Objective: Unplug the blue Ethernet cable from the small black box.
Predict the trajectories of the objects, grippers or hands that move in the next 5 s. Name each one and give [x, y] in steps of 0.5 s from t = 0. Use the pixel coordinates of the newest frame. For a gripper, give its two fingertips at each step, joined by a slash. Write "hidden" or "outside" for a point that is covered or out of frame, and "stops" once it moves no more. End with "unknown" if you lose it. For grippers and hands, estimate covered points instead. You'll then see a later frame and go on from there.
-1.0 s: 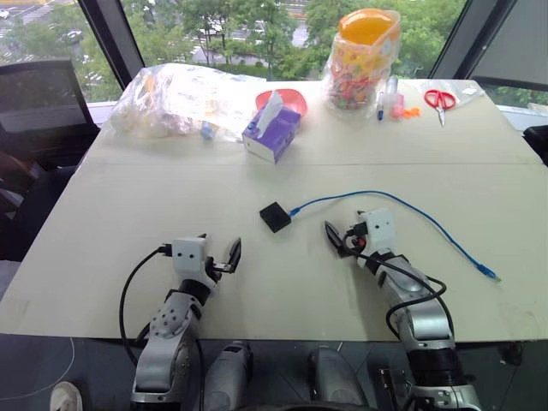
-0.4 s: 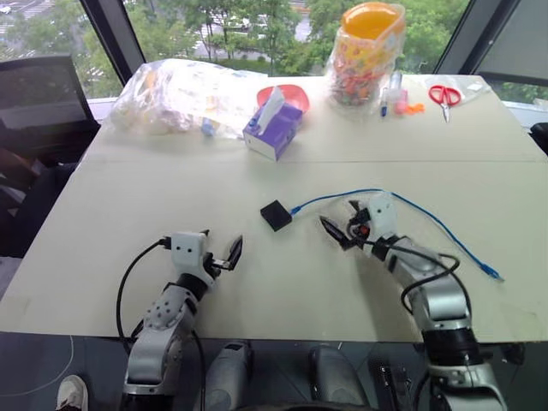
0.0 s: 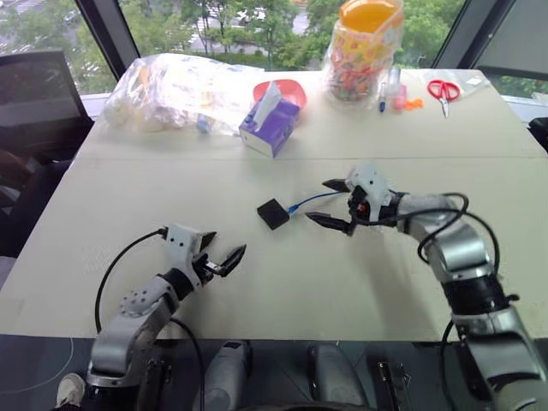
small black box: [273, 214] [269, 213] [263, 212] [260, 211] [244, 170] [260, 191] [255, 185] [256, 194] [254, 206] [256, 210] [259, 212]
blue Ethernet cable: [402, 199] [398, 195] [390, 192] [387, 191] [370, 172] [381, 185] [377, 189] [378, 192] [379, 193] [382, 196] [384, 200]
left gripper: [217, 231]/[247, 244] [211, 223]/[237, 242] [200, 218]/[228, 235] [197, 220]/[225, 238] [208, 201]/[234, 223] [229, 186]/[248, 204] [250, 182]/[258, 192] [256, 191]/[261, 199] [253, 205]/[258, 213] [254, 210]/[258, 218] [255, 212]/[260, 220]
right gripper: [305, 213]/[322, 183] [301, 211]/[294, 176] [291, 220]/[276, 193] [284, 213]/[276, 201] [263, 171]/[260, 167] [278, 191]/[276, 185] [275, 185]/[272, 179] [273, 199]/[269, 175] [278, 209]/[281, 175] [282, 215]/[283, 188] [282, 219]/[282, 204]

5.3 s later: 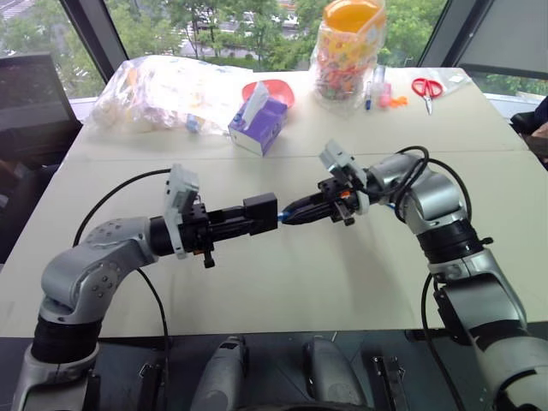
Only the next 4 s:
small black box: [261, 213] [262, 214] [264, 216] [264, 217] [261, 218] [258, 219] [273, 189] [279, 192] [277, 196]
blue Ethernet cable: [385, 202] [386, 203] [387, 204] [389, 203] [395, 196] [401, 188] [411, 180] stops
left gripper: [256, 213]/[260, 222] [257, 214]/[261, 223] [258, 216]/[262, 225] [258, 217]/[261, 226] [255, 218]/[259, 227] [253, 219]/[256, 228] [269, 187]/[275, 196] [274, 190]/[281, 197] [262, 195]/[282, 214]
right gripper: [282, 222]/[282, 213] [283, 225]/[281, 212] [284, 228]/[280, 211] [284, 223]/[284, 214] [294, 212]/[294, 205] [305, 200]/[305, 195] [313, 188]/[326, 173] [318, 188]/[333, 172] [321, 199]/[337, 184]

